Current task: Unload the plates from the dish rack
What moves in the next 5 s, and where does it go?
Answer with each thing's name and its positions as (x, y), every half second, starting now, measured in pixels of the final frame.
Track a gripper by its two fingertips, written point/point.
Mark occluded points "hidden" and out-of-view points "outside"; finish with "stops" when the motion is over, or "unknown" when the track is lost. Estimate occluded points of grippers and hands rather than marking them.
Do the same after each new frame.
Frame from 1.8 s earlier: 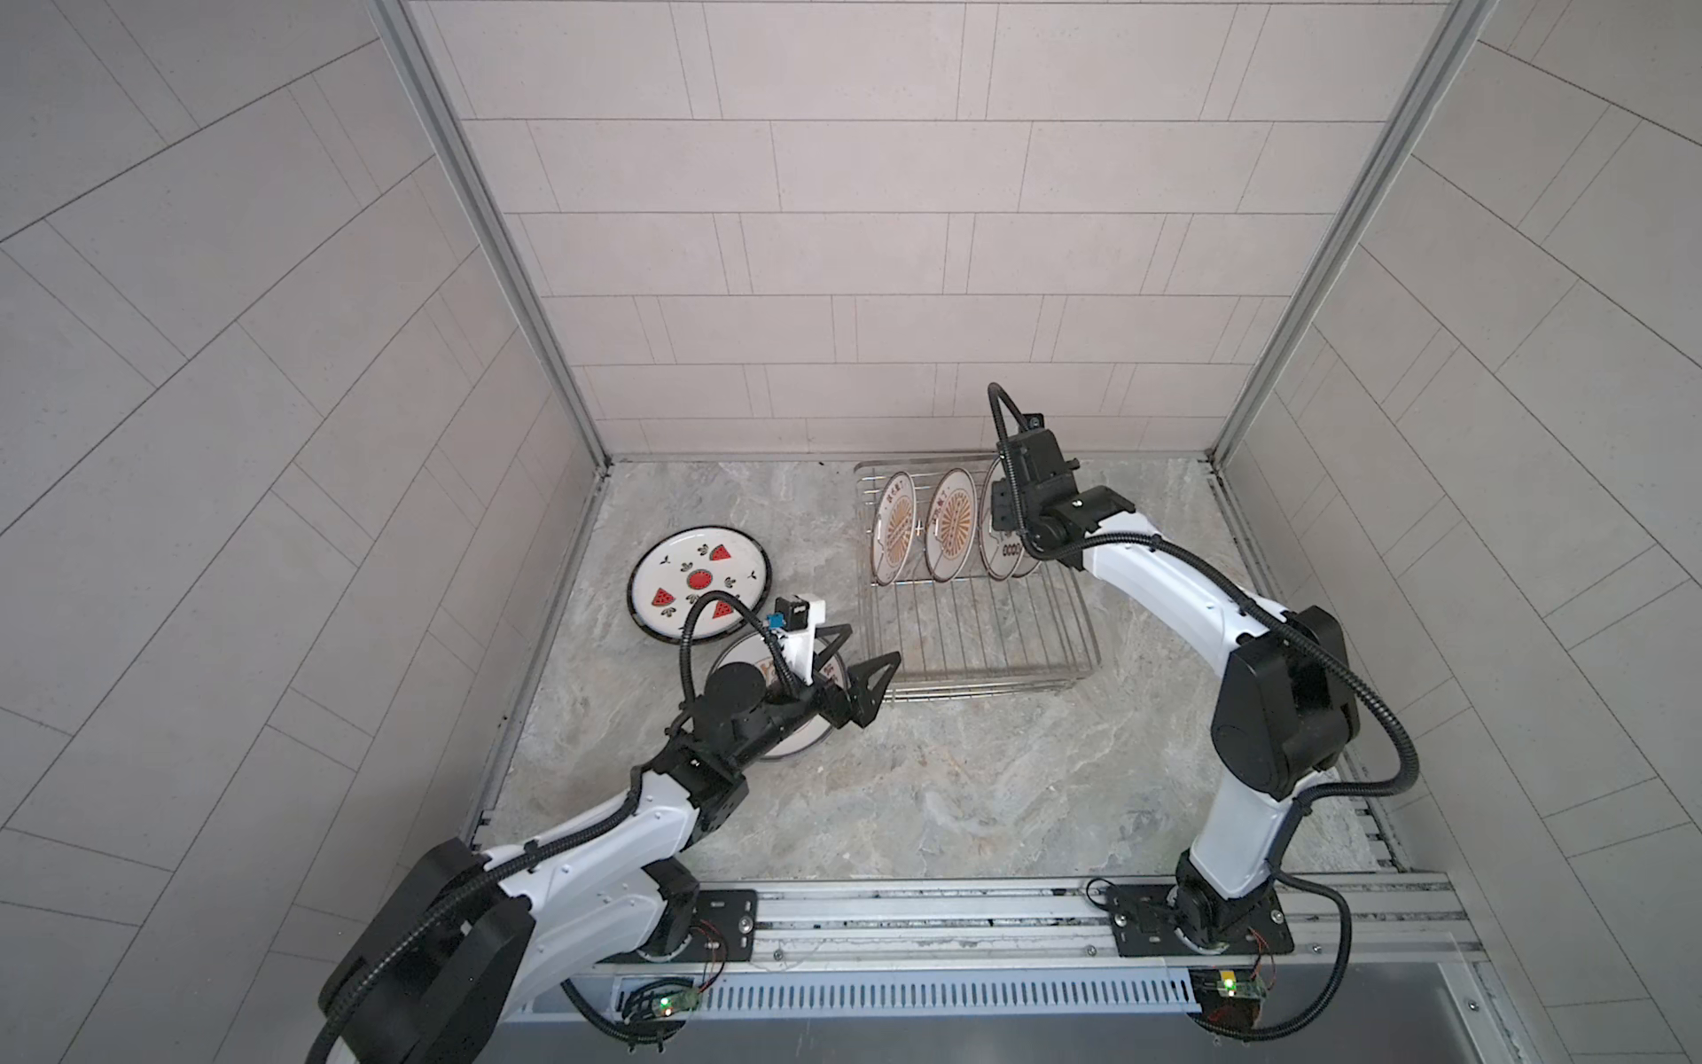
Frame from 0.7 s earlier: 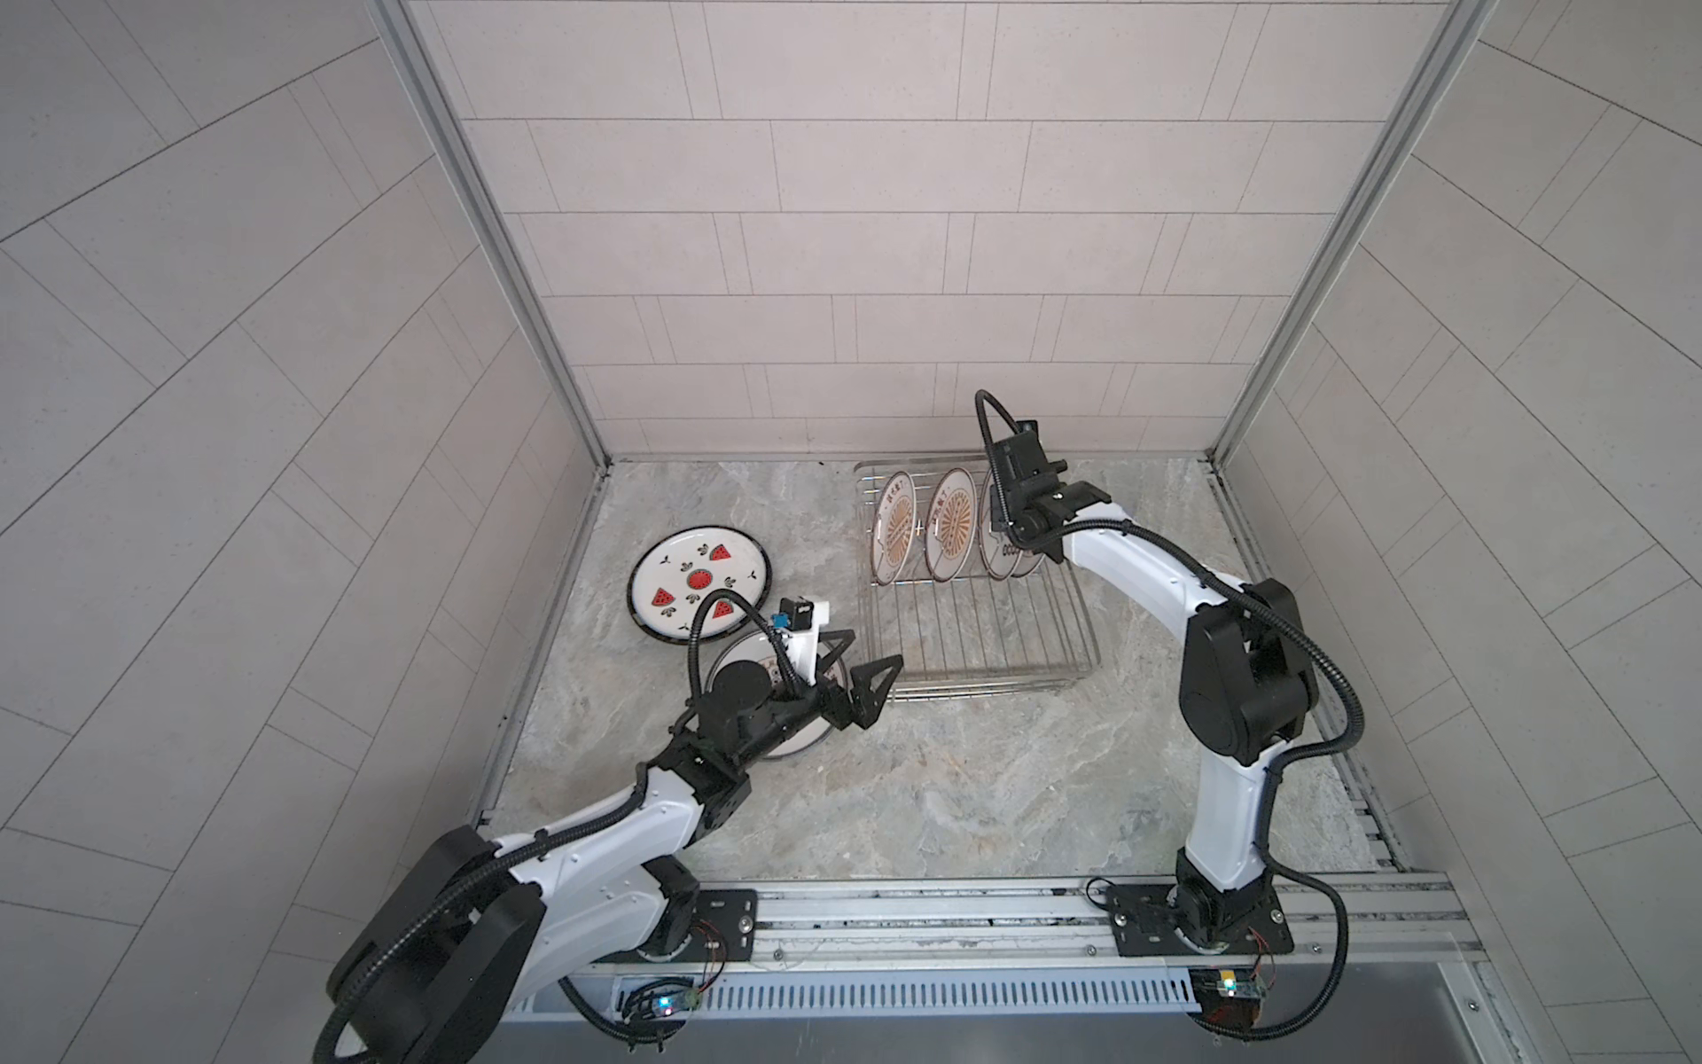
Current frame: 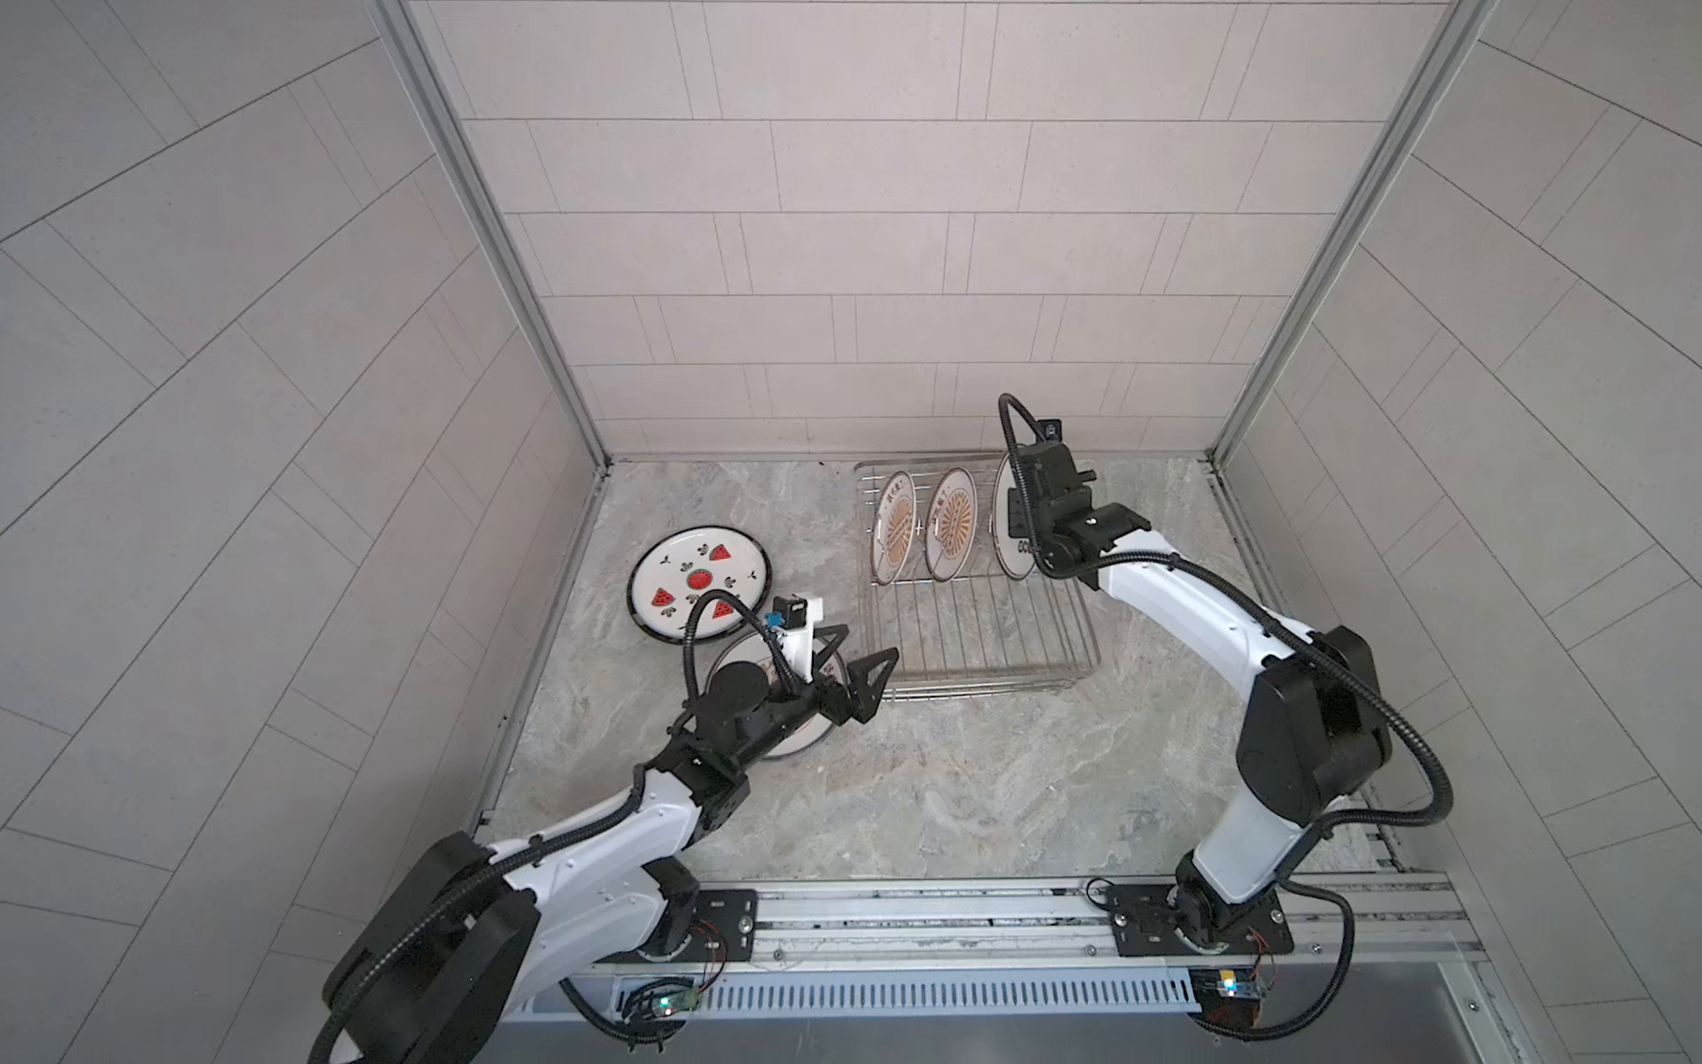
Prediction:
white plate with red characters: (1016, 519) (1040, 537) (1016, 580) (949, 612) (918, 632) (912, 636) (904, 633) (894, 638) (870, 631) (846, 623) (813, 610)
left gripper: (899, 652)/(848, 628) (899, 649)/(848, 625) (892, 654)/(844, 630) (888, 665)/(846, 641) (888, 658)/(863, 657) (880, 654)/(875, 660) (872, 654)/(870, 660) (862, 660)/(859, 665) (841, 657)/(838, 664) (820, 653)/(817, 661) (797, 646)/(795, 654)
right gripper: (1011, 516)/(1018, 519) (1048, 548)/(1056, 553) (1050, 571)/(1058, 579) (989, 591)/(997, 596) (954, 604)/(962, 609) (947, 601)/(955, 606) (931, 598)/(939, 606) (912, 617)/(933, 638) (919, 629)/(956, 656) (919, 643)/(968, 671) (879, 656)/(932, 675)

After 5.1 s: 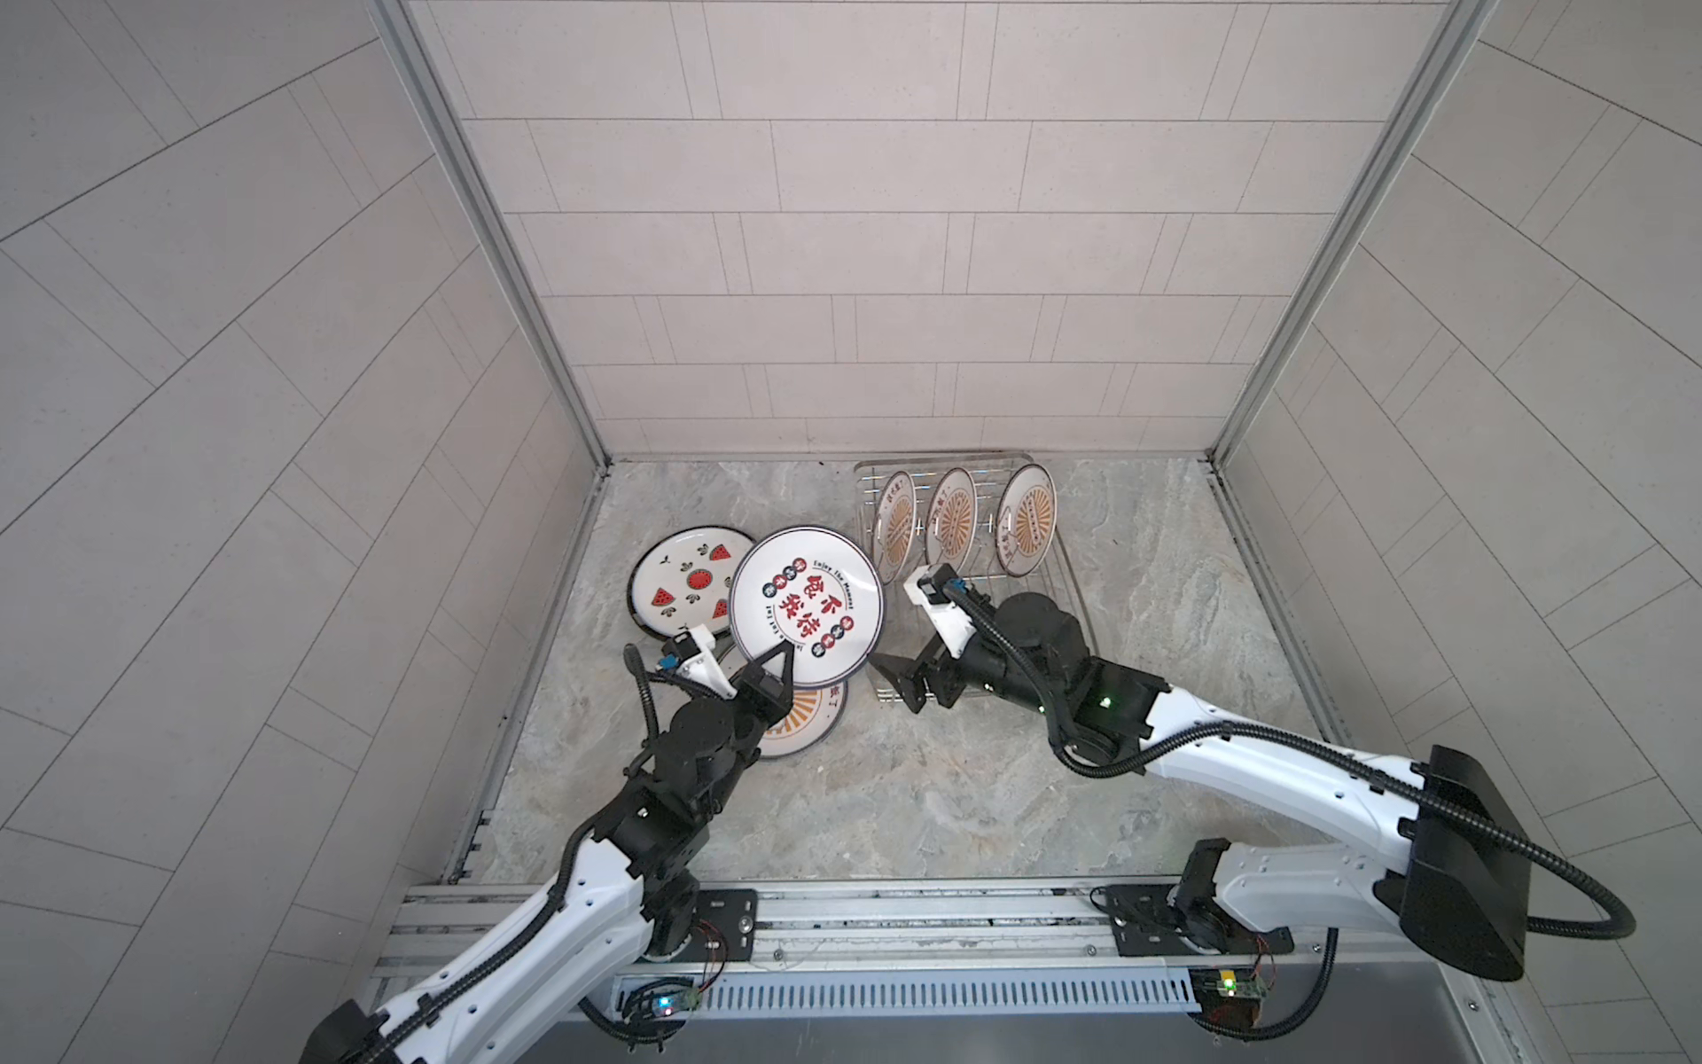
white plate with red characters: (806, 606) (753, 630) (744, 662) (749, 678) (757, 685) (763, 689) stops
left gripper: (792, 644)/(790, 652) (745, 670)/(745, 678) (736, 700)/(736, 708) (741, 715)/(741, 723) (749, 722)/(749, 730) (757, 724)/(757, 731) (762, 728)/(760, 736) (765, 729)/(765, 739) (766, 729)/(768, 741) (759, 716)/(776, 740) (746, 700)/(777, 738)
right gripper: (870, 657)/(923, 676) (832, 644)/(880, 668) (803, 650)/(849, 678) (794, 655)/(839, 685) (792, 657)/(838, 689) (792, 657)/(838, 689) (795, 659)/(840, 691) (799, 666)/(842, 697) stops

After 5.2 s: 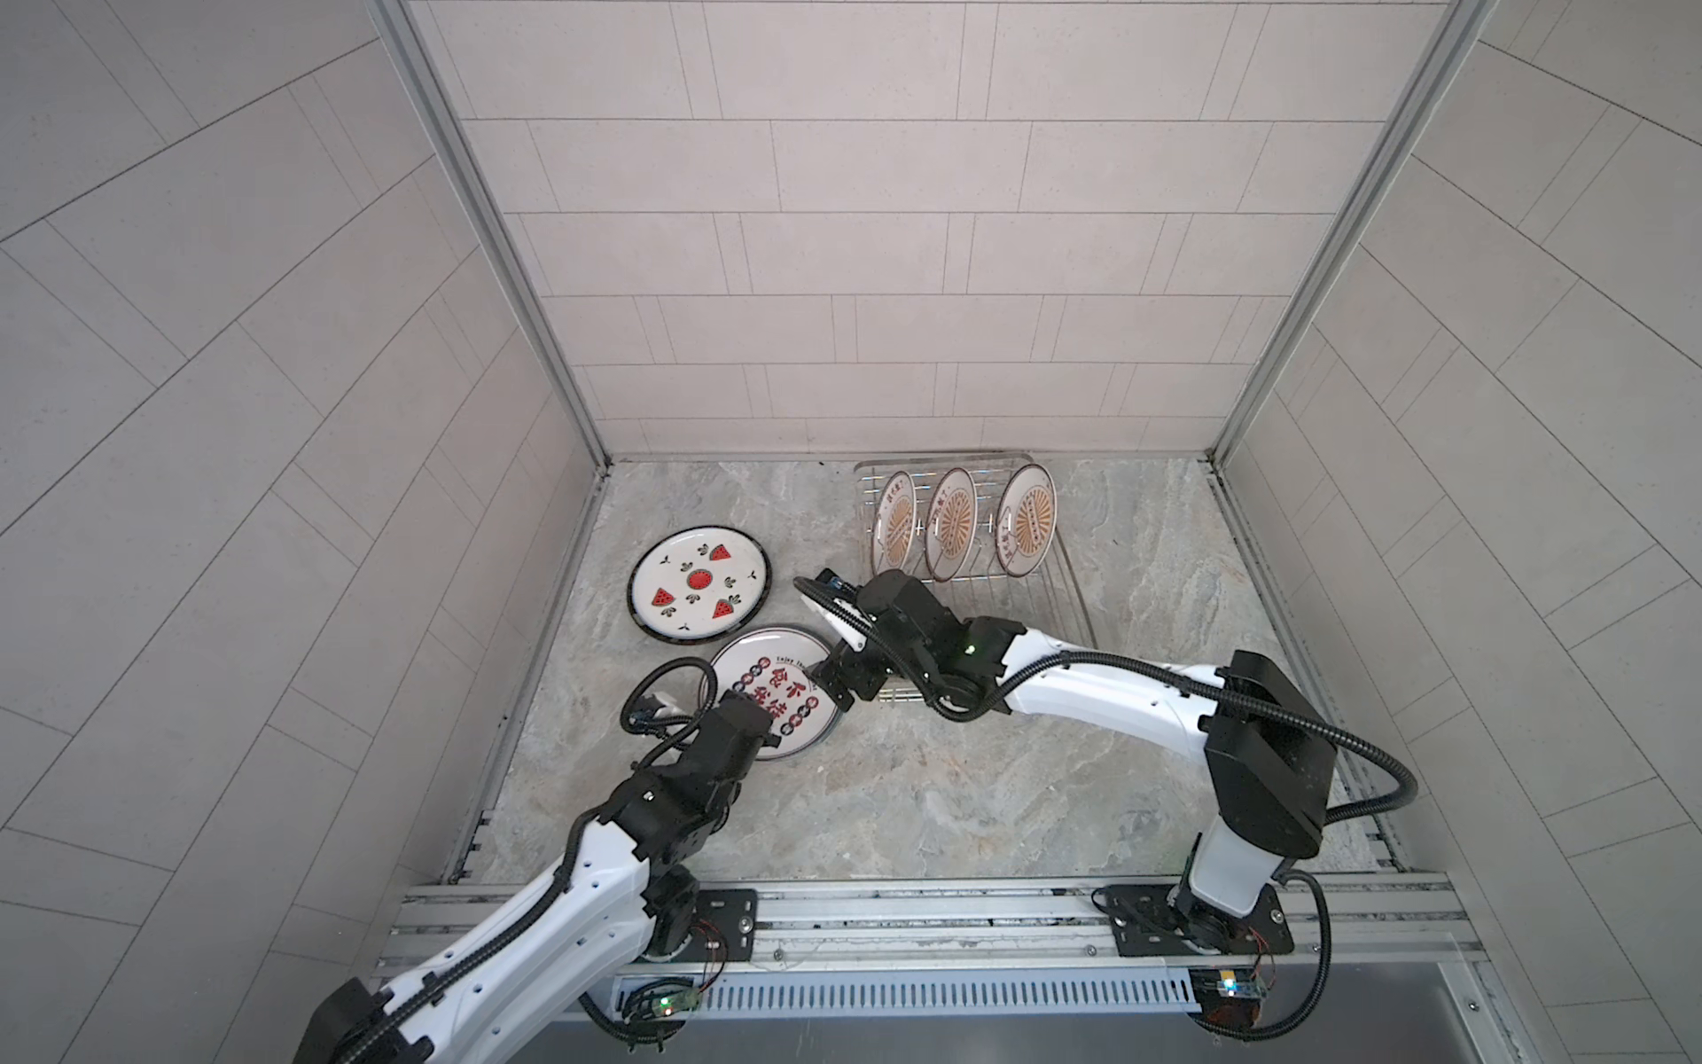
left gripper: (742, 694)/(776, 737) (731, 676)/(774, 729) (769, 633)/(806, 669) (787, 632)/(836, 653) (805, 633)/(865, 639) (799, 628)/(859, 633) stops
right gripper: (806, 670)/(848, 702) (840, 660)/(888, 692) (875, 642)/(921, 677) (889, 594)/(925, 615) (901, 543)/(928, 550) (893, 526)/(916, 529) (883, 524)/(903, 524) (883, 521)/(898, 521) (886, 518)/(894, 518) (889, 518)/(897, 518) (920, 528)/(927, 530)

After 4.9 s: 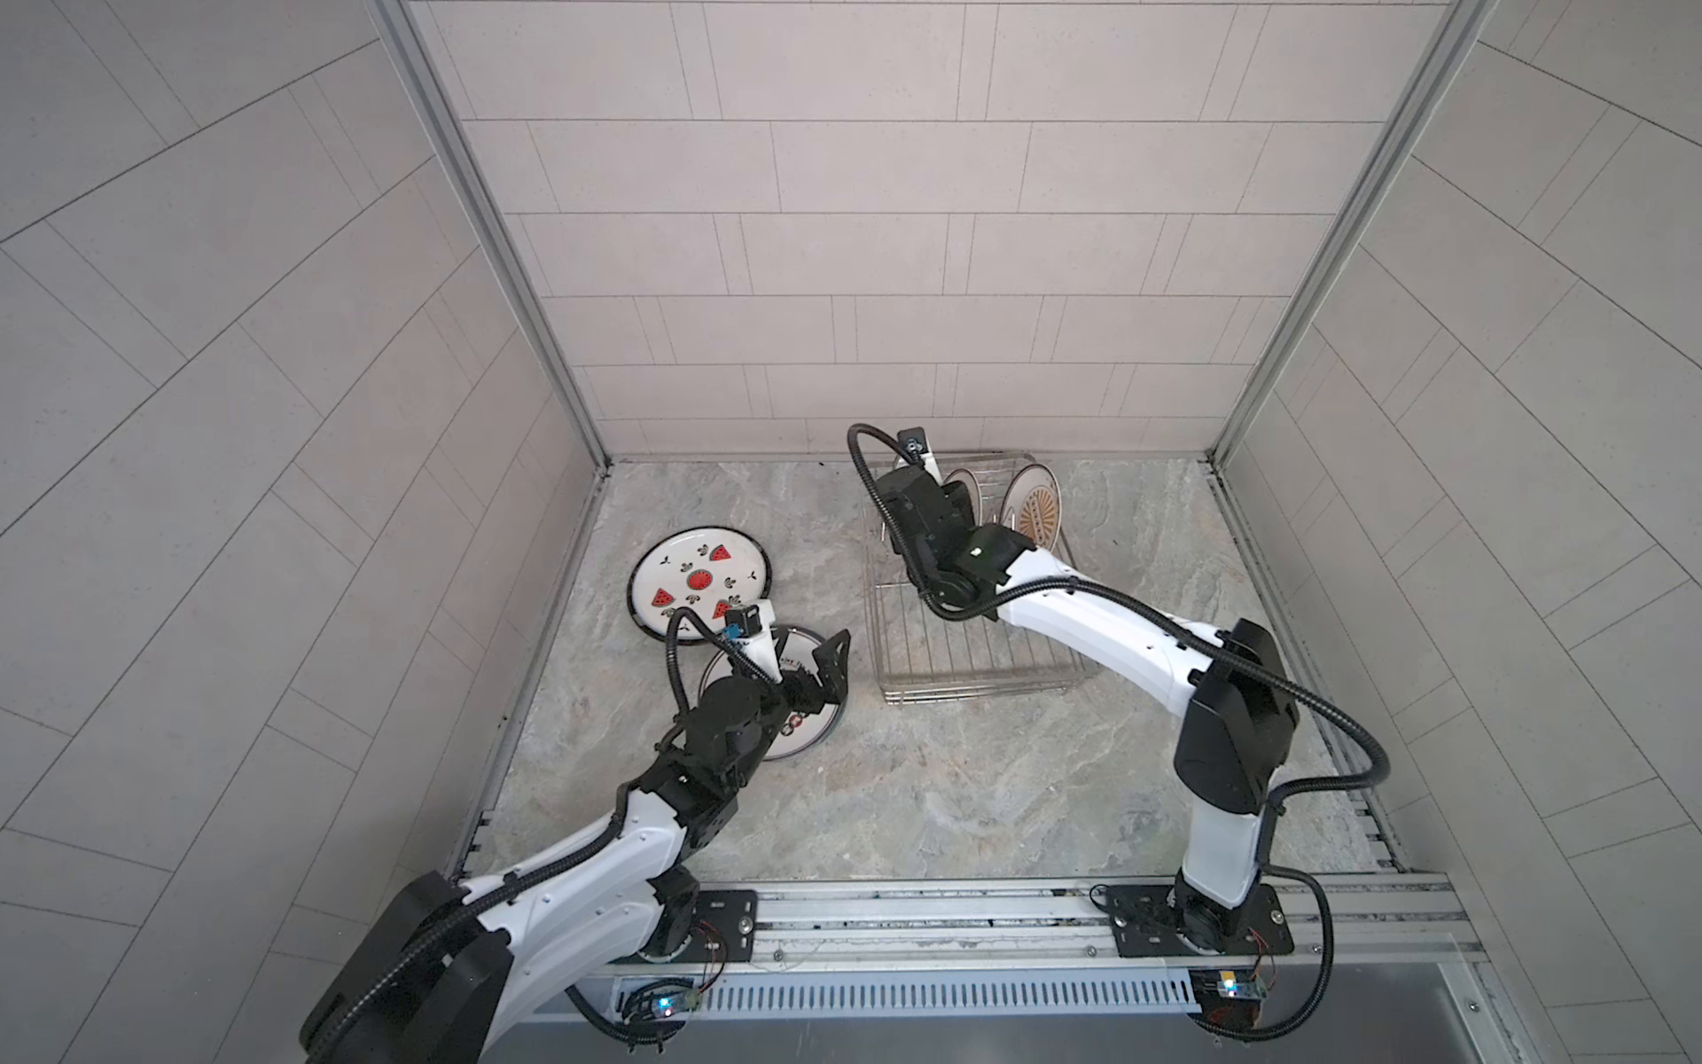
orange sunburst plate: (912, 527) (948, 552) (943, 590) (929, 603) (921, 621) (920, 625) (920, 623) (899, 615) (845, 623) (783, 637) (764, 667)
left gripper: (790, 633)/(848, 633) (802, 635)/(861, 641) (840, 638)/(886, 663) (841, 633)/(878, 663) (863, 643)/(878, 647) (877, 635)/(878, 640) (880, 633)/(878, 638) (861, 627)/(860, 635) (812, 641)/(812, 649) (755, 662)/(755, 670) (738, 692)/(738, 700)
right gripper: (907, 527)/(915, 527) (972, 535)/(978, 541) (977, 557)/(985, 565) (961, 566)/(969, 572) (950, 579)/(958, 584) (947, 582)/(955, 587) (941, 588)/(953, 594) (952, 589)/(991, 576) (914, 607)/(962, 605) (854, 634)/(904, 654) (813, 643)/(858, 669)

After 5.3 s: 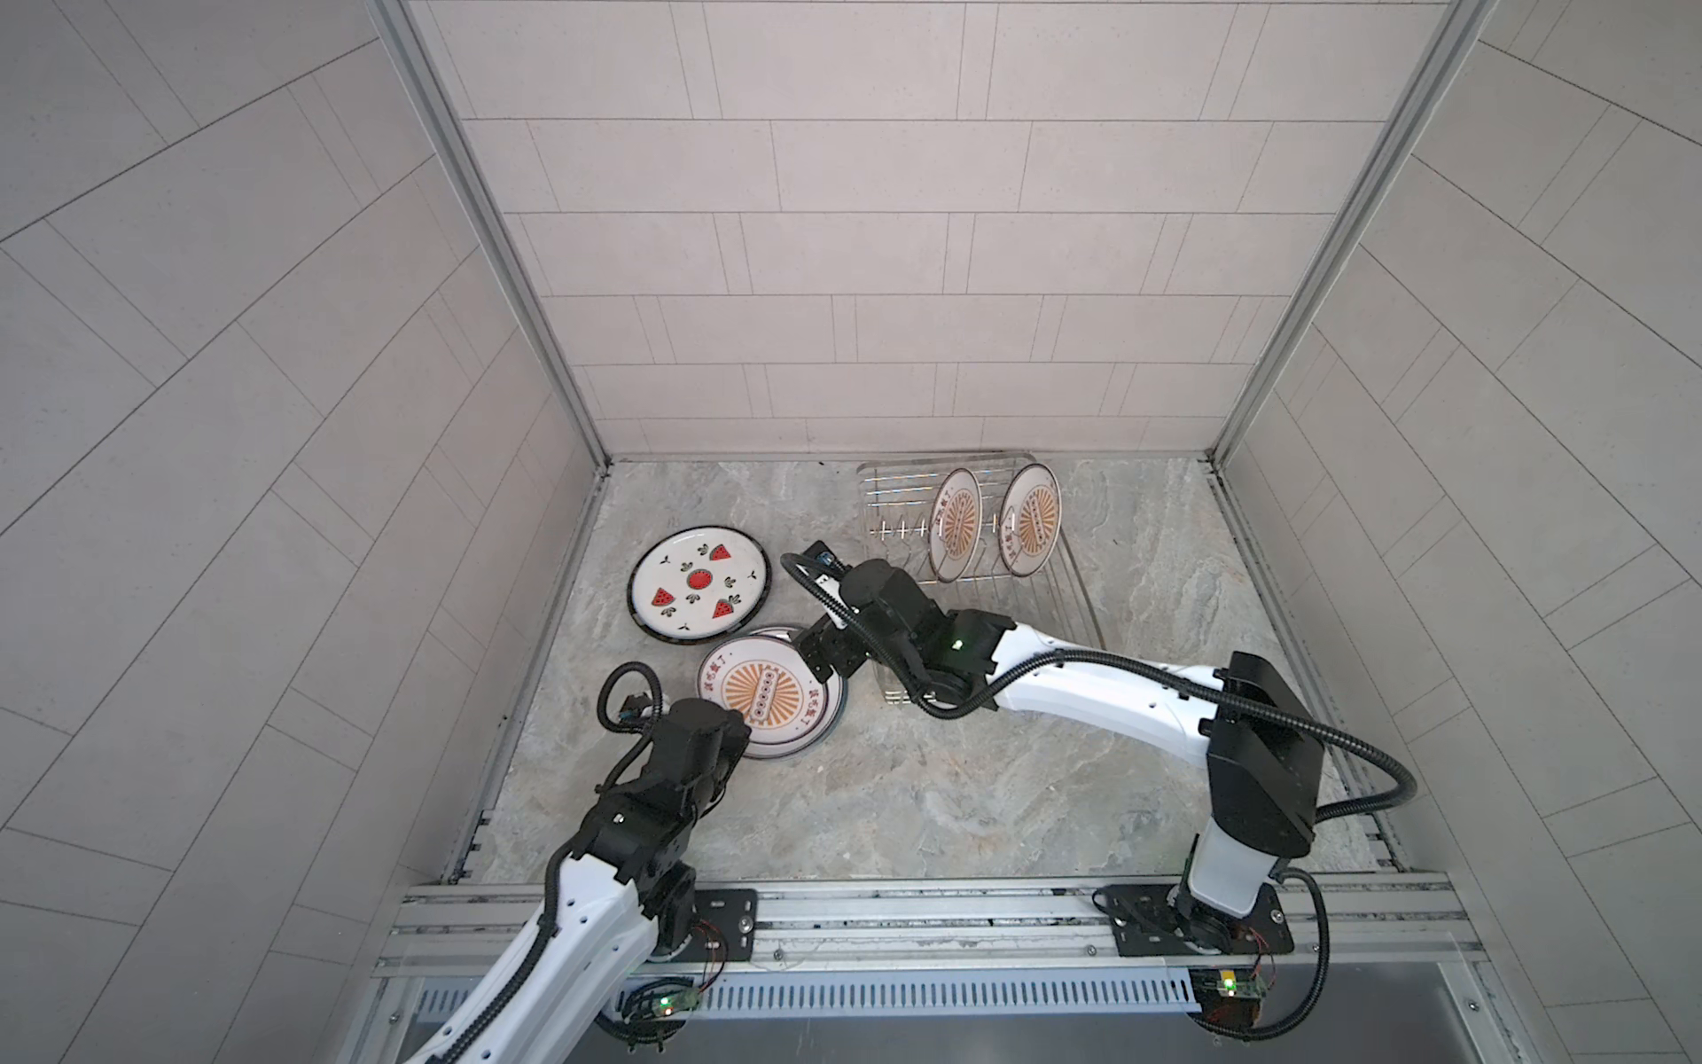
left gripper: (737, 713)/(737, 721) (737, 709)/(737, 717) (734, 694)/(750, 716) (732, 688)/(753, 712) (730, 679)/(757, 707) (733, 653)/(764, 686) (762, 634)/(796, 639) (802, 622)/(844, 614) (829, 612)/(875, 611) (831, 608)/(875, 607) (815, 606)/(862, 603)
right gripper: (792, 644)/(832, 670) (794, 644)/(834, 674) (795, 644)/(838, 676) (800, 647)/(841, 679) (805, 651)/(845, 683) (821, 644)/(862, 679) (873, 631)/(914, 667) (947, 602)/(977, 638) (990, 563)/(1012, 591) (975, 532)/(999, 543) (949, 516)/(972, 520)

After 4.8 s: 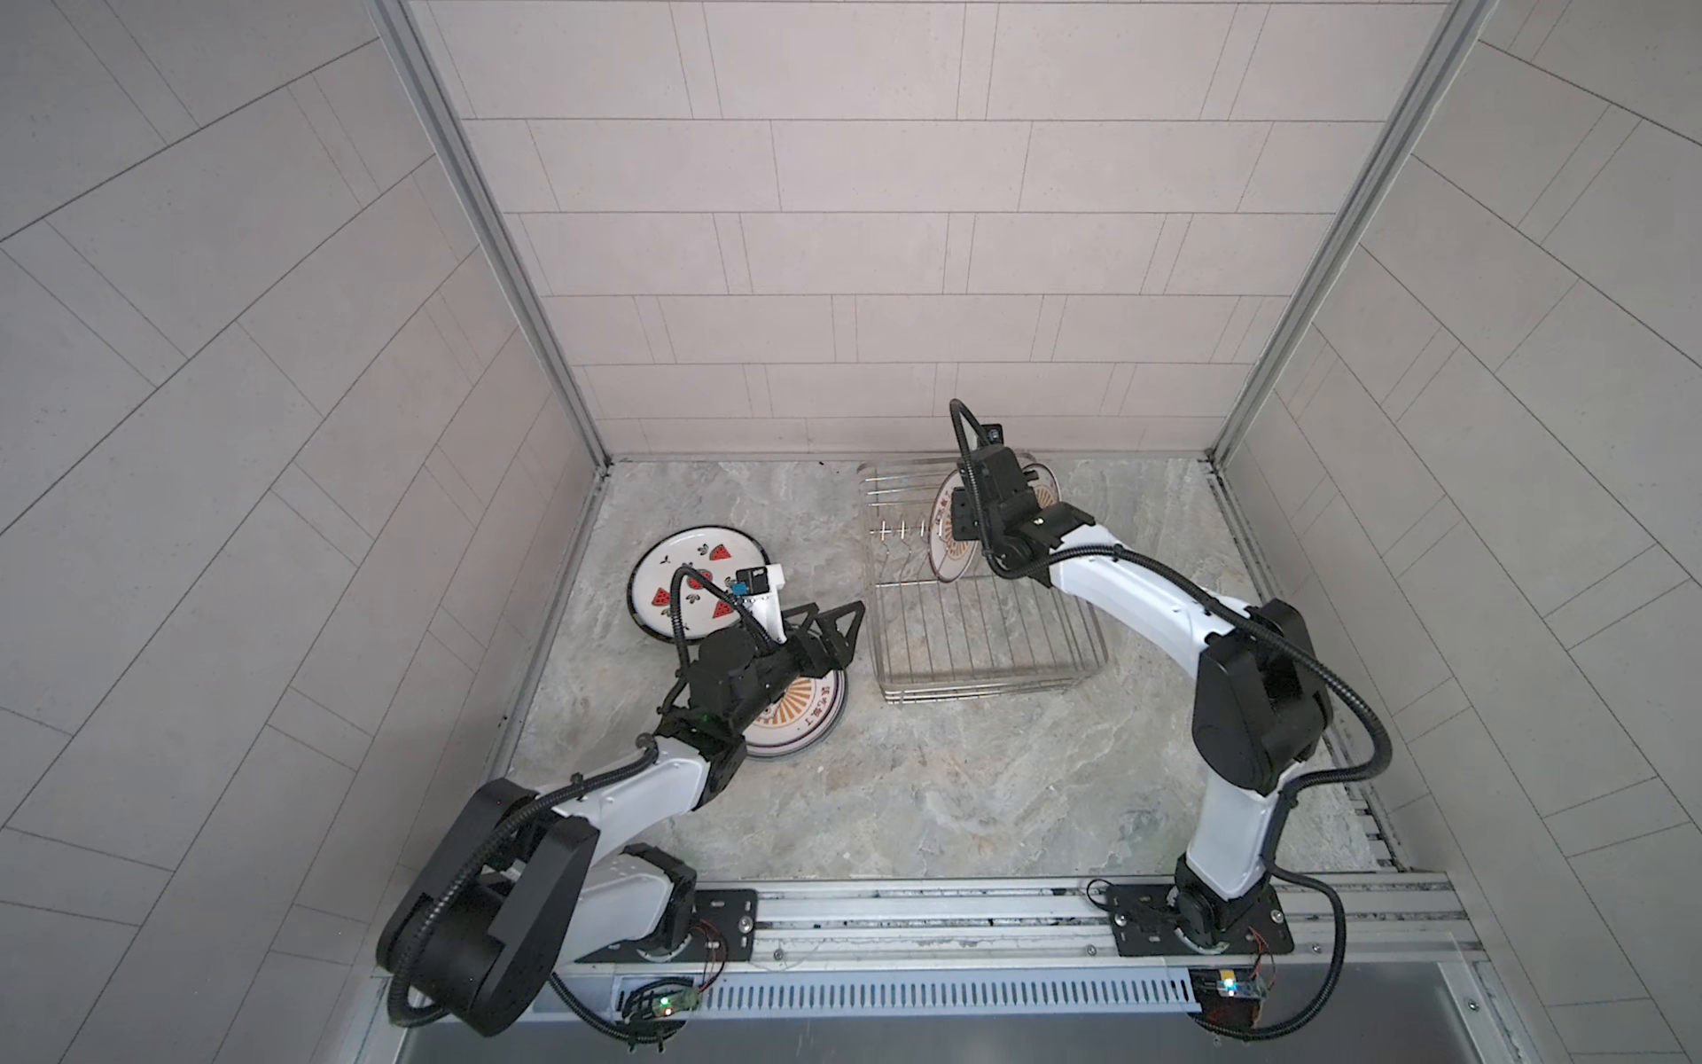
orange sunburst plate: (955, 524) (955, 524) (955, 524) (955, 524) (961, 522) (974, 527) (989, 533) (973, 568) (949, 609) (939, 625) (941, 630)
left gripper: (816, 606)/(864, 604) (811, 606)/(856, 601) (808, 606)/(856, 601) (801, 611)/(849, 604) (798, 614)/(848, 606) (798, 617)/(847, 610) (798, 619)/(846, 614) (819, 625)/(857, 620) (845, 631)/(870, 628) (862, 633)/(878, 628) (875, 638)/(886, 636)
right gripper: (952, 516)/(976, 521) (944, 516)/(965, 519) (944, 516)/(960, 519) (944, 516)/(953, 516) (953, 516)/(961, 516) (979, 525)/(987, 527) (1010, 535)/(1018, 540) (1005, 558)/(1013, 564) (991, 584)/(999, 590) (984, 593)/(992, 598) (987, 598)/(995, 604)

